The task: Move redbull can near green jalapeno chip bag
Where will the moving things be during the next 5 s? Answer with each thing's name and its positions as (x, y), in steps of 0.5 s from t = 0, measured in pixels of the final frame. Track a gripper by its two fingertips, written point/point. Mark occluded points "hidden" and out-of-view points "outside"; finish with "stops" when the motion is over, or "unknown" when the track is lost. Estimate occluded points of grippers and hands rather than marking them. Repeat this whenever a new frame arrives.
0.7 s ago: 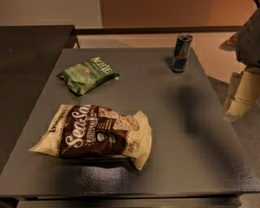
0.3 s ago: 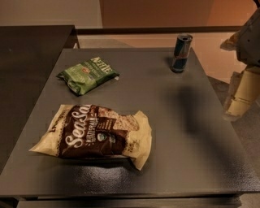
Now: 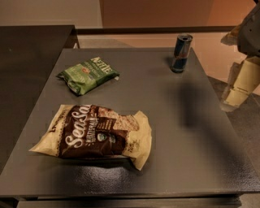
blue and silver Red Bull can: (181, 54) (181, 54) (181, 54) (181, 54) (181, 54) (181, 54) (181, 54) (181, 54) (178, 53) (172, 52) (160, 51)
robot gripper: (226, 107)/(223, 41) (216, 86)/(221, 32) (205, 79)/(216, 34) (196, 80)/(210, 40) (188, 78)/(205, 42) (185, 73)/(200, 42) (182, 68)/(194, 42) (179, 62)/(188, 43) (176, 57)/(183, 44) (170, 54)/(175, 44) (159, 53)/(163, 44)

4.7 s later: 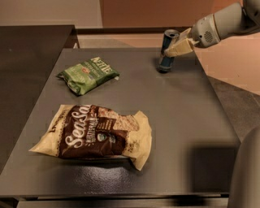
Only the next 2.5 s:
blue and silver Red Bull can: (168, 51) (156, 52) (145, 52) (136, 53) (133, 55) (130, 57)
robot gripper: (167, 53)/(171, 43) (156, 54)/(159, 44) (144, 54)/(148, 44) (136, 55)/(139, 44) (133, 57)/(136, 46) (130, 59)/(133, 48)

